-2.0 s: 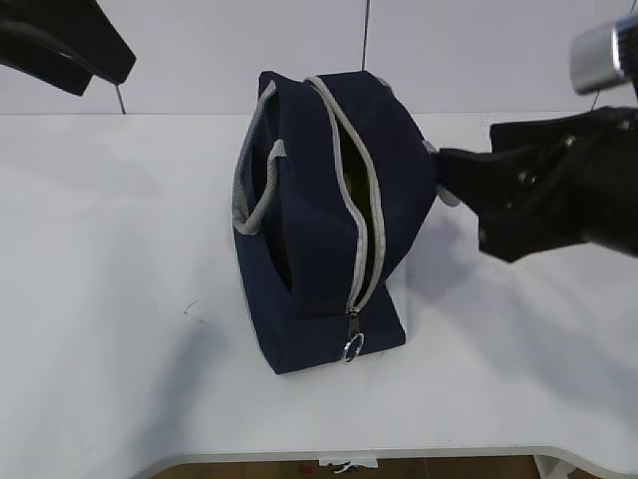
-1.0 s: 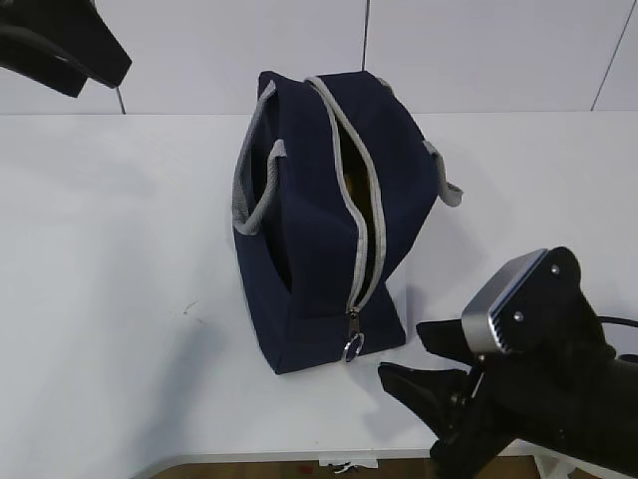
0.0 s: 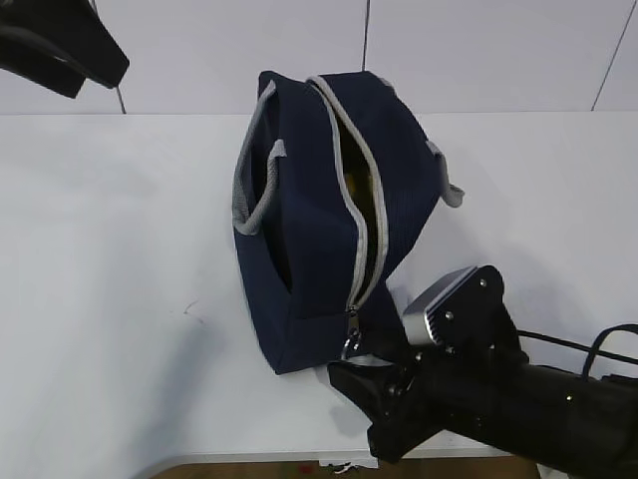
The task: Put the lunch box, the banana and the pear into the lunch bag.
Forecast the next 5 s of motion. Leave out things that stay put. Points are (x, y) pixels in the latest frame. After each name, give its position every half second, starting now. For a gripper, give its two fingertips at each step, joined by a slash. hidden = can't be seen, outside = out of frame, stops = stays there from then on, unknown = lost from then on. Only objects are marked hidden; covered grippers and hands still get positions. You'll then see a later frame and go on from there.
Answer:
robot's right gripper: (335, 375)/(367, 345) (323, 380)/(354, 346) (331, 366)/(363, 338) (335, 362)/(361, 339) (328, 370)/(353, 345) (329, 388)/(353, 361) (342, 378)/(372, 353) (332, 362)/(365, 335) (312, 375)/(342, 340) (321, 364)/(351, 335) (328, 363)/(351, 342)

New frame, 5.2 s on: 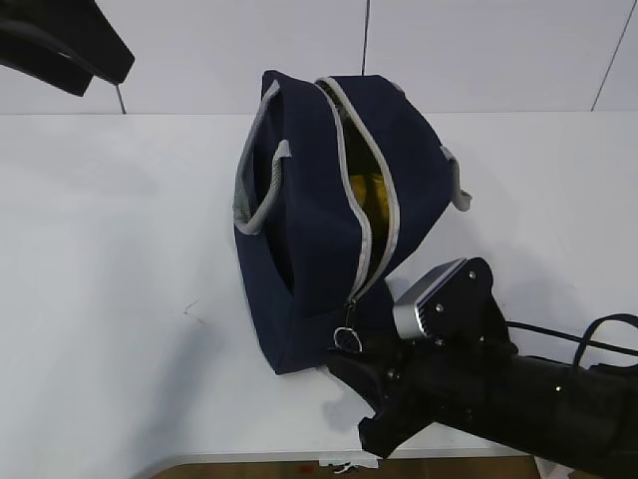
navy and white lunch bag: (333, 216) (333, 216) (333, 216) (333, 214) (330, 208) (325, 200) (321, 196) (320, 195) (319, 191) (318, 184) (317, 184)
robot's left gripper: (89, 83)/(123, 72) (91, 83)/(122, 72) (99, 79)/(130, 67) (101, 78)/(131, 66) (101, 78)/(131, 65) (107, 75)/(137, 61) (108, 75)/(136, 61) (109, 74)/(134, 62) (132, 80)/(158, 69) (157, 99)/(182, 91) (169, 135)/(195, 130)
robot's right gripper: (332, 361)/(349, 344) (341, 350)/(351, 341) (346, 345)/(347, 345) (353, 338)/(353, 337) (371, 315)/(371, 315) (387, 297)/(387, 297) (377, 246)/(377, 245) (376, 170)/(376, 170) (378, 86)/(378, 86) (360, 69)/(361, 69) (353, 59)/(353, 59)

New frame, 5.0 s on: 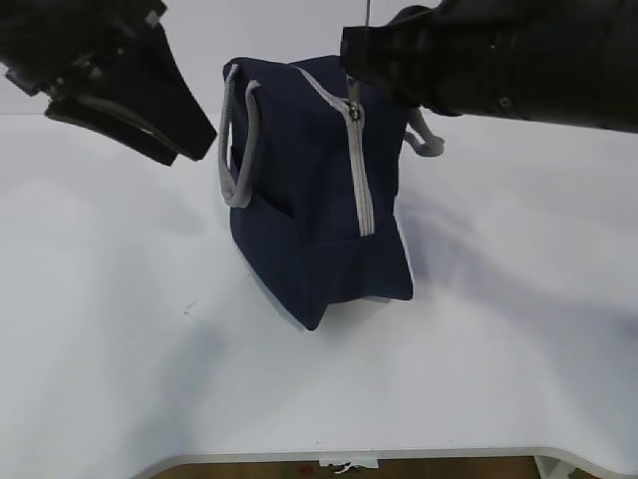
navy and white lunch bag: (317, 184) (316, 184) (315, 185) (307, 187) (299, 191) (292, 201) (282, 212) (275, 215) (270, 219) (272, 225) (275, 232)
robot's left gripper: (175, 145)/(201, 140) (247, 163)/(286, 159) (285, 175)/(305, 172) (259, 189)/(259, 189) (219, 177)/(220, 177) (215, 186)/(215, 186) (186, 217)/(186, 217) (180, 221)/(180, 221) (173, 217)/(173, 217) (167, 220)/(167, 220) (155, 158)/(192, 174)
robot's right gripper: (353, 59)/(353, 59) (351, 64)/(351, 64) (350, 62)/(350, 62) (345, 61)/(345, 62) (344, 36)/(344, 36) (348, 27)/(348, 27) (339, 13)/(339, 13) (325, 25)/(325, 25) (330, 37)/(330, 37) (329, 52)/(329, 52) (333, 60)/(333, 60)

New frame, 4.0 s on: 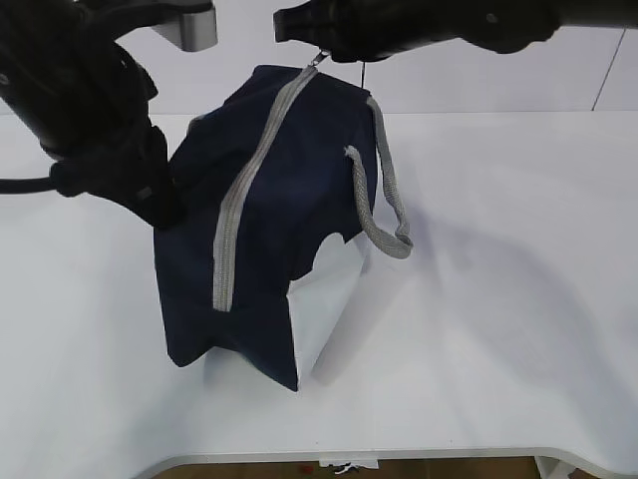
navy and white lunch bag: (269, 220) (272, 226) (275, 232) (278, 238) (277, 243) (275, 247) (265, 246) (247, 232) (237, 224) (230, 224) (236, 233)
robot's left gripper: (172, 217)/(172, 217) (167, 220)/(167, 220) (154, 149)/(196, 165) (206, 84)/(254, 92) (239, 105)/(284, 111) (257, 124)/(268, 126) (258, 134)/(258, 134) (222, 115)/(222, 115) (221, 93)/(221, 93) (219, 87)/(219, 87) (231, 106)/(231, 106)
robot's right gripper: (331, 39)/(331, 39) (329, 52)/(329, 52) (333, 60)/(333, 60) (333, 63)/(333, 63) (334, 65)/(334, 65) (339, 68)/(339, 68) (350, 67)/(350, 67) (367, 66)/(367, 66) (376, 108)/(376, 108) (371, 134)/(371, 134) (382, 142)/(382, 142)

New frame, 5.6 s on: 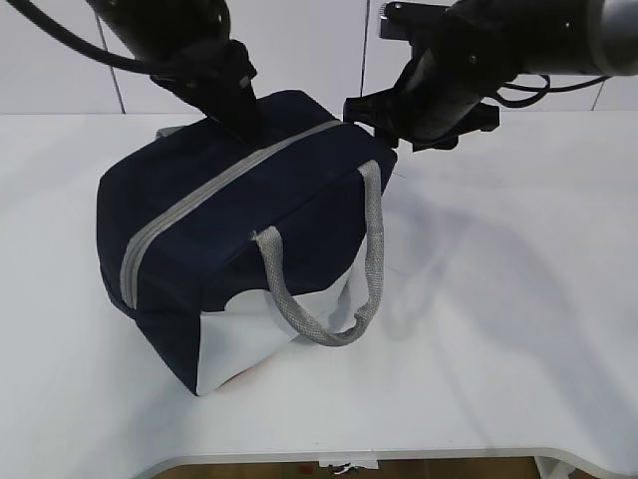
robot's left gripper: (241, 122)/(253, 129) (213, 111)/(243, 127) (150, 43)/(185, 52) (37, 68)/(73, 81) outside outside stops
robot's right gripper: (383, 143)/(413, 143) (413, 128)/(447, 123) (408, 91)/(444, 84) (475, 54)/(517, 47) outside outside stops

